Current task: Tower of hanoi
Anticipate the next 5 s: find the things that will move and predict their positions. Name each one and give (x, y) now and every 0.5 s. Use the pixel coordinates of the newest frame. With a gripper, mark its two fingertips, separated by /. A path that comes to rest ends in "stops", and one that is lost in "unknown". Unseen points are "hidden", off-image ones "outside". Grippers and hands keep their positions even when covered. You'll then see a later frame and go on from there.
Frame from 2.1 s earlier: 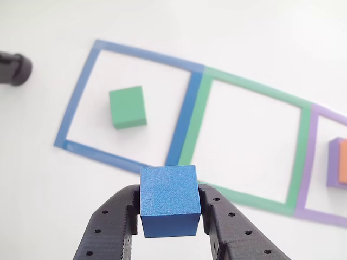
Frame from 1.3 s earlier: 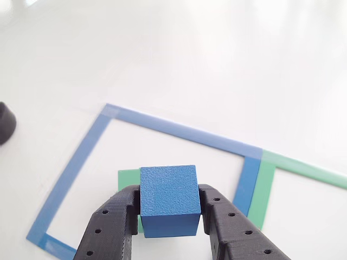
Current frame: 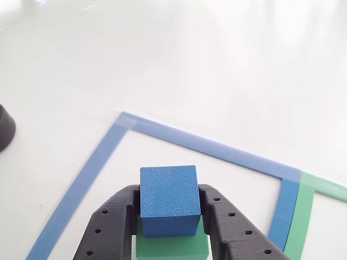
small blue cube: (170, 201) (168, 202) (139, 237) (100, 203) (61, 148) (23, 131) (1, 154) hidden hidden hidden hidden
green cube: (171, 230) (170, 231) (145, 253) (108, 213) (70, 157) (30, 137) (2, 158) hidden hidden hidden hidden
orange block: hidden hidden hidden hidden hidden (219, 86) (167, 96) (123, 143) (100, 180) (102, 203) (126, 215)
black robot gripper: (137, 186)/(201, 185) (127, 186)/(201, 185) (86, 187)/(200, 185) (111, 188)/(200, 185) (148, 188)/(200, 185) (161, 187)/(200, 185) (110, 189)/(200, 185) (25, 197)/(200, 185) (6, 203)/(200, 185) (6, 203)/(200, 185) (10, 202)/(200, 185)

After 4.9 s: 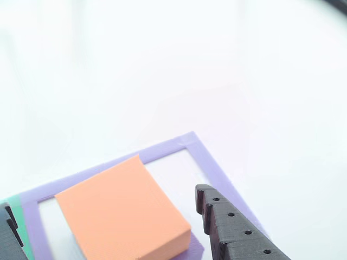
small blue cube: hidden hidden hidden hidden hidden (11, 161) (39, 122) (10, 134) hidden hidden hidden
green cube: hidden hidden hidden hidden hidden (18, 167) (49, 131) (18, 147) (2, 153) hidden hidden
orange block: (124, 216) (135, 215) (147, 214) (150, 210) (150, 210) (150, 210) (150, 210) (150, 210) (150, 210) (149, 209) (147, 204)
black robot gripper: (6, 203)/(200, 185) (25, 197)/(200, 185) (85, 187)/(200, 185) (94, 186)/(201, 185) (94, 186)/(201, 185) (94, 186)/(201, 185) (94, 186)/(201, 185) (94, 186)/(201, 185) (94, 186)/(201, 185) (93, 186)/(201, 185) (91, 187)/(201, 185)

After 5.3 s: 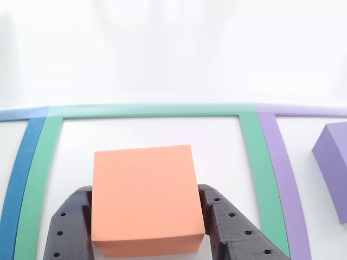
small blue cube: hidden hidden hidden hidden (93, 66) (117, 78) (111, 135) (113, 176) (129, 191) (144, 206) (159, 204)
green cube: hidden hidden (4, 225) (53, 137) (99, 78) (121, 93) (117, 157) (120, 203) (135, 221) (150, 238) (163, 237)
orange block: (146, 201) (139, 237) (144, 236) (169, 146) (202, 93) (243, 123) (275, 194) (302, 240) (324, 249) (345, 258) hidden
black robot gripper: (89, 187)/(201, 185) (54, 191)/(200, 185) (124, 186)/(200, 185) (153, 187)/(200, 185) (170, 188)/(200, 185) (145, 189)/(200, 185) (82, 191)/(200, 185) (44, 193)/(200, 185) (44, 193)/(200, 185) (44, 193)/(200, 185) (83, 187)/(200, 185)

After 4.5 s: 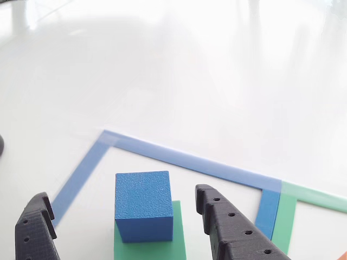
small blue cube: (144, 206) (159, 204) (169, 205) stops
green cube: (150, 238) (163, 237) (166, 238) (173, 253) (140, 205) (106, 156) (56, 172) (1, 203) hidden hidden hidden
orange block: (345, 258) hidden hidden hidden hidden (198, 163) (148, 170) (87, 179) (28, 248) (6, 253) hidden
black robot gripper: (44, 193)/(200, 185) (83, 187)/(200, 185) (136, 186)/(200, 185) stops

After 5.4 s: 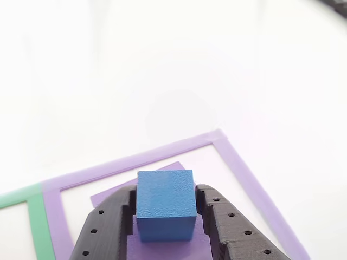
small blue cube: (166, 205) (158, 221) (182, 228) (208, 190) hidden hidden hidden hidden hidden hidden hidden
green cube: hidden hidden hidden hidden hidden hidden (113, 114) (115, 155) (124, 188) (138, 209) (155, 210)
orange block: hidden hidden hidden (94, 227) (159, 193) (225, 159) (279, 162) (314, 209) (338, 241) (345, 254) (346, 255)
black robot gripper: (133, 186)/(200, 185) (83, 188)/(200, 185) (104, 189)/(200, 185) (151, 188)/(200, 185) (113, 189)/(200, 185) (75, 190)/(200, 185) (43, 193)/(200, 185) (33, 195)/(200, 185) (33, 195)/(200, 185) (46, 192)/(200, 185) (103, 187)/(201, 185)

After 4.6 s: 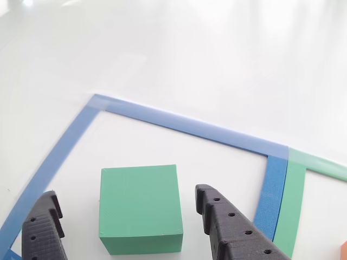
small blue cube: hidden hidden hidden hidden (305, 148) (287, 139) (316, 166) (340, 194) (346, 196) (346, 190) hidden
green cube: (141, 210) (158, 210) (158, 210) (158, 210) (158, 210) (158, 210) (158, 210) (158, 210) (158, 210) (158, 211) (158, 215)
orange block: (346, 255) (346, 255) (337, 256) (269, 200) (200, 144) (150, 160) (134, 207) (157, 238) (161, 239) (160, 232) (160, 231)
black robot gripper: (53, 191)/(200, 185) (115, 186)/(201, 185) (115, 186)/(201, 185) (115, 186)/(201, 185) (115, 186)/(201, 185) (115, 186)/(201, 185) (115, 186)/(201, 185) (115, 186)/(201, 185) (115, 186)/(201, 185) (114, 186)/(201, 185) (109, 186)/(200, 185)

